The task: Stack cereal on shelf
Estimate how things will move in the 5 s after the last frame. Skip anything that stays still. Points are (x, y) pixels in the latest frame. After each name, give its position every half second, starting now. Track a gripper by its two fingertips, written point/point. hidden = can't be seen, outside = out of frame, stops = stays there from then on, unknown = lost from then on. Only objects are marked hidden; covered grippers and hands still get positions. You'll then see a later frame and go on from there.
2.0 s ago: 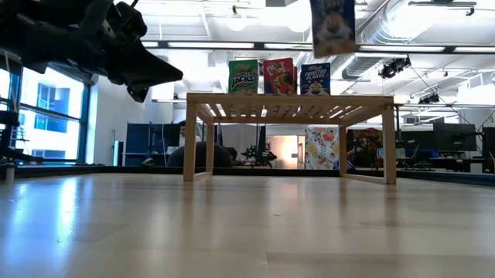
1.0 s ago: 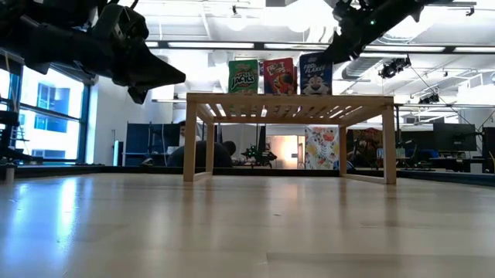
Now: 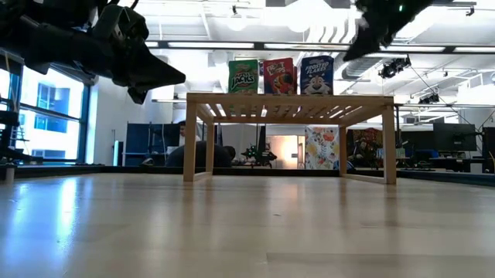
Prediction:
green Apple Jacks box: hidden hidden hidden hidden hidden hidden hidden hidden (278, 91) (248, 121) (236, 129)
left gripper: (185, 78)/(183, 80) (186, 80)/(184, 81) (185, 76)/(183, 78) (182, 67)/(180, 69) (176, 58)/(174, 61) (168, 53)/(166, 56) (164, 51)/(163, 53) (164, 49)/(162, 51) (172, 30)/(170, 33) (179, 29)/(178, 33) (178, 25)/(180, 35)
right gripper: (343, 59)/(345, 59) (335, 71)/(336, 72) (345, 63)/(346, 63) (416, 56)/(418, 58) outside outside outside outside (299, 69)/(292, 76) (271, 103)/(266, 106) (261, 100)/(261, 103)

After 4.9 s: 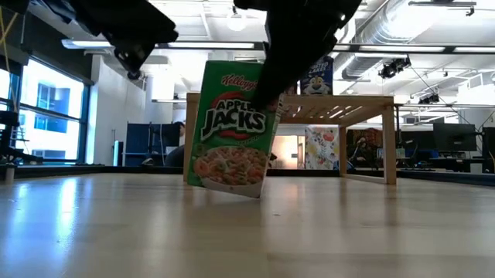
green Apple Jacks box: (236, 128) (236, 131) (236, 133) (237, 135) (237, 135) (236, 135) (233, 113) (229, 58) (232, 51) (239, 66) (238, 71)
left gripper: (175, 25)/(177, 36) (189, 22)/(189, 30) (203, 18)/(202, 23) (217, 15)/(214, 17) (238, 53)/(223, 57) (238, 86)/(225, 90) (225, 80)/(224, 83) (219, 31)/(221, 35) (224, 32)/(226, 36) (232, 53)/(233, 55) (234, 52)/(233, 55)
right gripper: (254, 106)/(254, 109) (287, 78)/(286, 78) (319, 50)/(317, 48) (352, 22)/(348, 17) (360, 26)/(358, 15) (367, 30)/(369, 8) (366, 34)/(369, 10) (370, 40)/(370, 10) (369, 41)/(369, 11) (360, 45)/(365, 18) (358, 47)/(363, 20)

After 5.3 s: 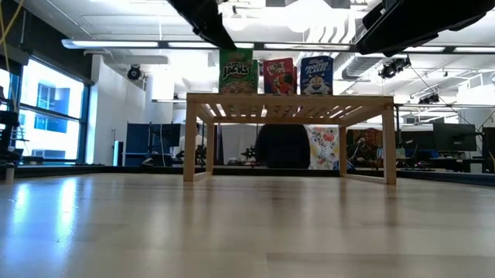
left gripper: (234, 49)/(231, 52) (213, 43)/(211, 45) (220, 76)/(218, 76) (229, 71)/(227, 72) (240, 81)/(236, 81) (227, 72)/(224, 73) (215, 63)/(213, 64) (203, 53)/(201, 56) (178, 63)/(177, 65) (159, 66)/(157, 69) (147, 69)/(146, 72)
right gripper: (357, 48)/(363, 21) (359, 47)/(364, 22) (357, 48)/(364, 21) (365, 51)/(367, 17) (357, 56)/(361, 19) (368, 48)/(373, 30) (379, 40)/(384, 40) (391, 32)/(396, 51) (394, 38)/(398, 53) (389, 55)/(391, 57) (381, 63)/(383, 65)

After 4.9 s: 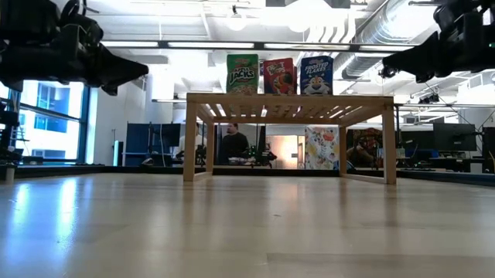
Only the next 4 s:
left gripper: (148, 69)/(147, 71) (142, 72)/(142, 74) (139, 71)/(138, 74) stops
right gripper: (383, 60)/(384, 63) (375, 76)/(377, 77) (376, 79)/(377, 80) stops

